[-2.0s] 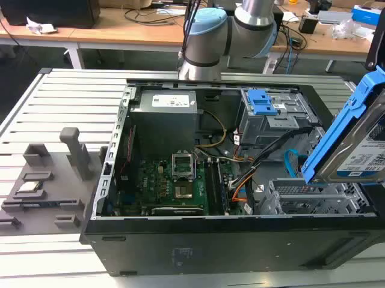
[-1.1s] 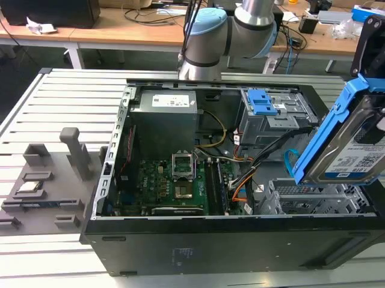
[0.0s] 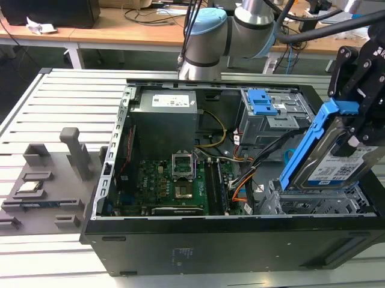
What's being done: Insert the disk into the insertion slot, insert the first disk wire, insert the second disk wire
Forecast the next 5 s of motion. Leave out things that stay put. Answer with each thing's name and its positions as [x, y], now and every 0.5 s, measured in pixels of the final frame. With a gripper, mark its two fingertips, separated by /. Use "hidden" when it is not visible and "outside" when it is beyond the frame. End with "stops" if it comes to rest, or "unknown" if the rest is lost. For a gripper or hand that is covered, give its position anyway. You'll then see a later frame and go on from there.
hard disk in blue caddy: [344, 149] [340, 152] [337, 154] [335, 156] [332, 160] [329, 163] [327, 165] [322, 171] [305, 195] [298, 204] [298, 204]
black two-finger gripper: [340, 153]/[341, 146] [336, 156]/[336, 149] [333, 159]/[333, 152] [330, 162]/[331, 155] [327, 166]/[328, 159] [325, 169]/[325, 161] [322, 171]/[323, 164] [321, 173]/[320, 165] [322, 175]/[315, 160] [321, 174]/[313, 159] [319, 171]/[314, 161]

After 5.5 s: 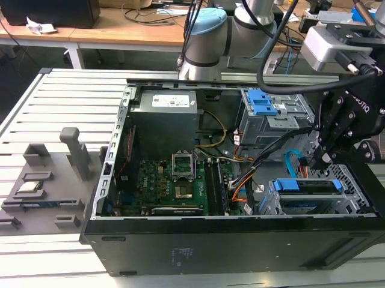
black two-finger gripper: [317, 167]/[315, 163] [319, 168]/[317, 164] [321, 165]/[319, 160] [325, 158]/[322, 153] [324, 159]/[320, 152] [324, 160]/[318, 151] [323, 160]/[316, 149] [321, 162]/[313, 151] [318, 163]/[311, 153] [317, 161]/[314, 156] [317, 164]/[316, 160]

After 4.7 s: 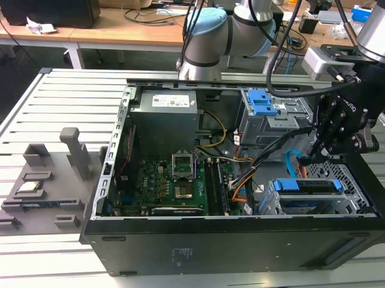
multicolored power cable with black connector: [309, 166] [310, 168] [311, 169] [312, 171] stops
black two-finger gripper: [316, 161]/[315, 157] [318, 167]/[316, 163] [320, 173]/[318, 169] [322, 179]/[320, 175] [322, 182]/[321, 178] stops

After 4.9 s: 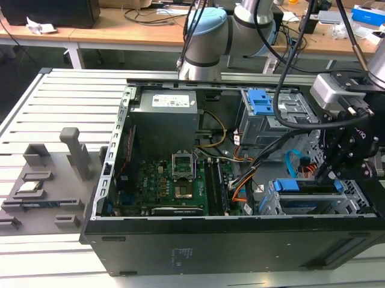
black two-finger gripper: [322, 184]/[320, 180] [326, 176]/[324, 172] [329, 170]/[327, 166] [332, 166]/[330, 161] [335, 162]/[333, 156] [337, 162]/[331, 152] [331, 164]/[322, 151] [311, 167]/[304, 155] [307, 169]/[300, 156] [304, 169]/[299, 158] [303, 168]/[300, 163]

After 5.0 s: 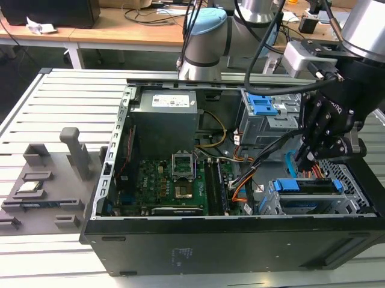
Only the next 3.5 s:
blue SATA data cable: [294, 162] [295, 165] [297, 166] [298, 167] stops
black two-finger gripper: [303, 168]/[300, 163] [303, 174]/[301, 169] [306, 178]/[304, 173] [309, 179]/[307, 175] [310, 182]/[308, 177] [310, 183]/[308, 178] stops

